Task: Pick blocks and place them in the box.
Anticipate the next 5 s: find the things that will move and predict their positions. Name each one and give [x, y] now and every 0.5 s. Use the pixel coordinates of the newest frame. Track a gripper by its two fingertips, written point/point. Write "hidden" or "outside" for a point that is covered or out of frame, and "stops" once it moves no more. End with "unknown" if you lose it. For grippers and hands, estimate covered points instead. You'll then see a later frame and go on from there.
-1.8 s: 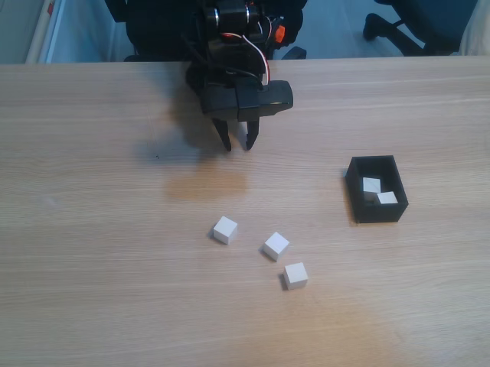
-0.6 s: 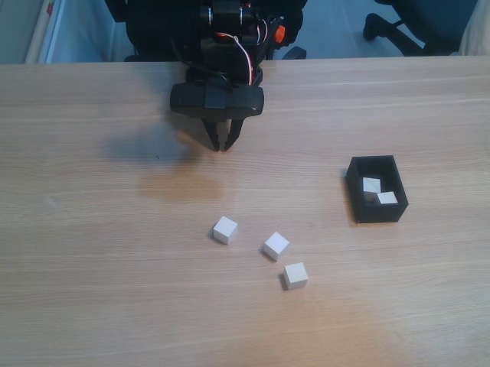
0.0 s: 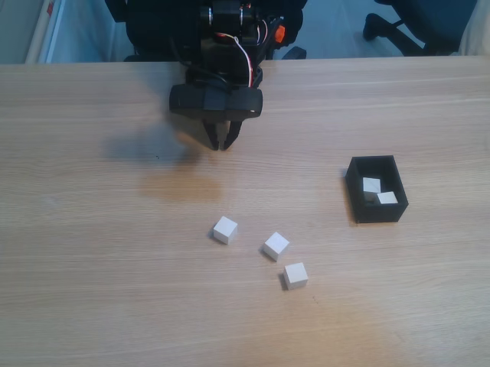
white cube: [225, 230] [225, 230] [225, 230] [225, 230] [225, 230] [225, 230] [220, 230] [268, 192] [327, 152] [370, 154] [379, 196]
gripper: [221, 151]/[221, 151] [225, 153]/[231, 154] [219, 180]/[246, 184] [213, 197]/[235, 201] [213, 212]/[237, 217] [215, 226]/[238, 230] [214, 236]/[230, 240] [229, 222]/[238, 224] [331, 154]/[340, 153] [369, 153]/[379, 151] [356, 158]/[363, 157]

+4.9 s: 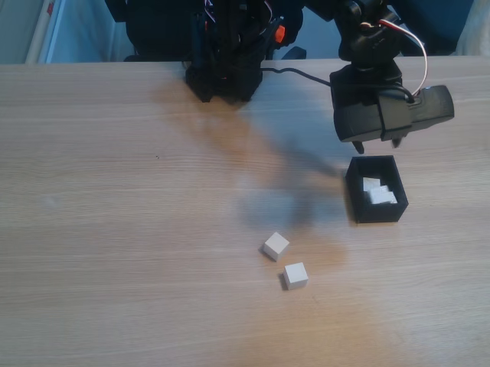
white cube: [276, 246] [276, 246] [276, 246] [276, 246] [276, 246] hidden hidden [308, 198] [377, 148] [382, 157] [376, 171]
gripper: [366, 156]/[389, 152] [270, 177]/[270, 177] [263, 205]/[281, 206] [265, 231]/[276, 234] [271, 238]/[293, 243] [269, 245]/[291, 251] [271, 252]/[280, 255] [304, 206]/[314, 207] [371, 156]/[380, 154] [378, 163]/[395, 158] [326, 187]/[327, 187]

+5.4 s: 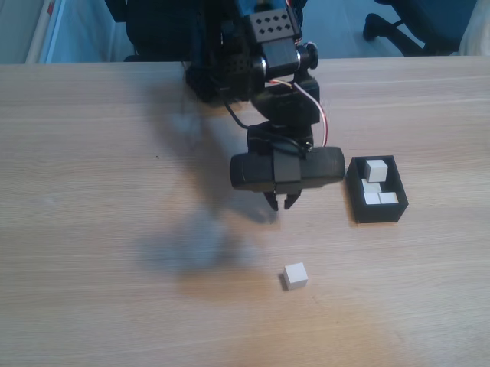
white cube: [296, 276] [296, 276] [296, 276] [296, 276] [293, 277] [291, 263] [318, 228] [364, 199] [386, 191] stops
gripper: [283, 212]/[283, 212] [274, 245]/[281, 245] [275, 262]/[303, 259] [277, 275]/[307, 272] [279, 287]/[309, 284] [280, 289]/[290, 288] [332, 215]/[342, 213] [377, 175]/[387, 171] [381, 180]/[390, 177] [296, 163]/[297, 163] [239, 167]/[240, 167]

